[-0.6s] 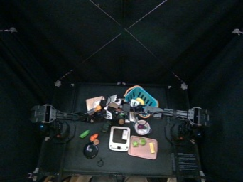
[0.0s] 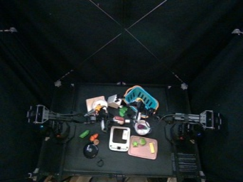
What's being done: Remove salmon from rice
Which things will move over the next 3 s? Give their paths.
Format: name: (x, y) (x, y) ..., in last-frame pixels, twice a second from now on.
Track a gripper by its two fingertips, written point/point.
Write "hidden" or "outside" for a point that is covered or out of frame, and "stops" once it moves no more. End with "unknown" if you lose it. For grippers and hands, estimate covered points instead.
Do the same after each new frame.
pink salmon slice: (119, 119) (118, 123) stops
white sushi rice block: (118, 121) (117, 124) stops
left gripper: (117, 119)/(116, 123) (115, 122)/(115, 126) stops
right gripper: (126, 116)/(128, 106) (123, 126)/(125, 115) (121, 129)/(123, 117) (120, 129)/(122, 118) (120, 129)/(122, 118) (119, 128)/(121, 120) (119, 127)/(120, 122)

